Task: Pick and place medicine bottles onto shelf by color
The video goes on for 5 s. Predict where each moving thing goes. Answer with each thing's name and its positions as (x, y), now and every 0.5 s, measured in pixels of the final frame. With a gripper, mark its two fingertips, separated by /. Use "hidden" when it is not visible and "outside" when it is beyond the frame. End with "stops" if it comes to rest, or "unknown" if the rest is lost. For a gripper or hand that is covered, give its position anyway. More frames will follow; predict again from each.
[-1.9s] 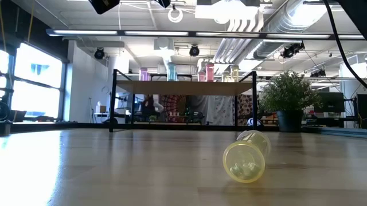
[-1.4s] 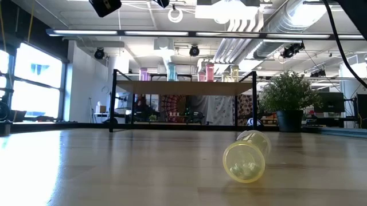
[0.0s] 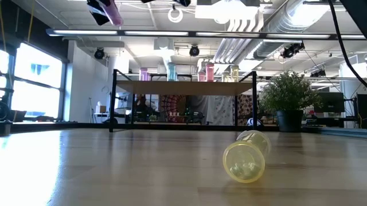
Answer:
purple medicine bottle: (111, 11) (123, 37) (130, 48) (138, 62) (136, 70) (136, 71) stops
robot's left gripper: (113, 15)/(109, 6) (121, 39)/(122, 34) (129, 45)/(130, 42) (138, 59)/(138, 58) (133, 70)/(133, 69) (136, 70)/(136, 68) (138, 71)/(138, 70) (138, 72)/(138, 71) (136, 74)/(135, 73) (137, 72)/(136, 71) (141, 53)/(142, 50)
robot's right gripper: outside/(143, 2) outside/(176, 1) (186, 9)/(192, 15) (190, 16)/(197, 20) (190, 16)/(197, 20) (191, 17)/(197, 21) (191, 17)/(197, 21) (190, 16)/(197, 20) (190, 16)/(197, 21) (190, 16)/(197, 21) (193, 15)/(200, 21)

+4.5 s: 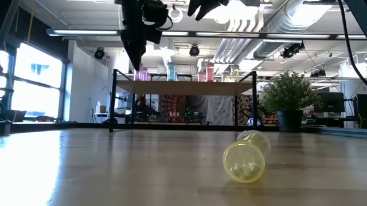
robot's left gripper: (137, 72)/(136, 71) (141, 53)/(142, 50) (143, 27)/(145, 20) (130, 33)/(130, 23) (117, 26)/(113, 14) (108, 20)/(100, 8) (105, 7)/outside (116, 19)/(113, 2) (108, 21)/(105, 9) (105, 20)/(101, 8) (104, 20)/(100, 8)
robot's right gripper: (190, 16)/(197, 21) (193, 15)/(200, 21) (207, 7)/(213, 13) outside/(227, 9) outside outside outside outside outside (215, 32)/(267, 42) (227, 104)/(288, 110)

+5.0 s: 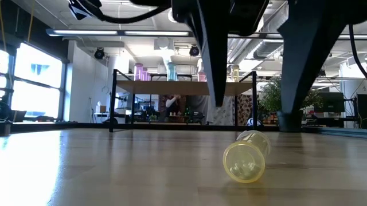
yellow medicine bottle: (247, 157) (247, 157) (254, 158) (155, 134) (39, 27) hidden hidden hidden hidden hidden hidden
robot's left gripper: (104, 20)/(100, 8) (104, 20)/(101, 8) (104, 20)/(101, 8) (85, 18)/(73, 2) (56, 3)/outside outside outside outside outside outside outside
robot's right gripper: (227, 104)/(288, 110) (226, 164)/(290, 168) (240, 172)/(279, 174) (169, 164)/(201, 170) (17, 13)/(47, 35) outside outside outside outside outside outside

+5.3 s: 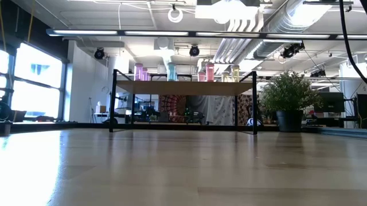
yellow medicine bottle: hidden hidden hidden hidden hidden hidden hidden hidden hidden (236, 14) (237, 36)
robot's left gripper: outside outside outside outside outside outside outside outside outside outside (161, 7)/outside
robot's right gripper: outside outside outside outside outside outside outside outside outside (229, 7)/(232, 11) (230, 33)/(234, 36)

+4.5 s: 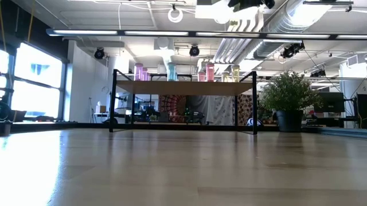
yellow medicine bottle: (236, 14) (237, 36) (239, 58) (237, 67) (236, 72) stops
robot's left gripper: outside (161, 7)/outside (161, 9)/(166, 2) (161, 10)/(166, 2) (161, 9)/(166, 3) (160, 12)/(165, 6) stops
robot's right gripper: (229, 7)/(232, 11) (230, 33)/(234, 36) (233, 52)/(237, 53) (230, 63)/(234, 64) (230, 68)/(234, 69) (231, 70)/(235, 71) (229, 69)/(233, 71) (233, 70)/(238, 71) (233, 70)/(238, 72) (230, 68)/(237, 71) (229, 65)/(236, 67)

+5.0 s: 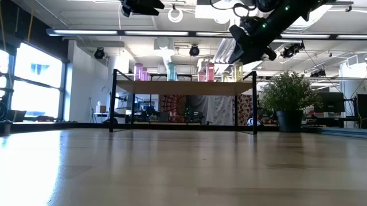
robot's left gripper: (159, 14)/(164, 8) (159, 14)/(164, 9) (156, 20)/(161, 15) (150, 26)/(156, 22) (144, 30)/(151, 27) (142, 32)/(149, 29) stops
robot's right gripper: (229, 65)/(236, 67) (225, 41)/(232, 45) (233, 22)/(240, 25) (231, 36)/(235, 39) (212, 47)/(214, 49) (212, 62)/(212, 62) (214, 67)/(214, 67) (217, 69)/(217, 69) (211, 55)/(211, 55) (212, 60)/(212, 60) (214, 63)/(214, 63)

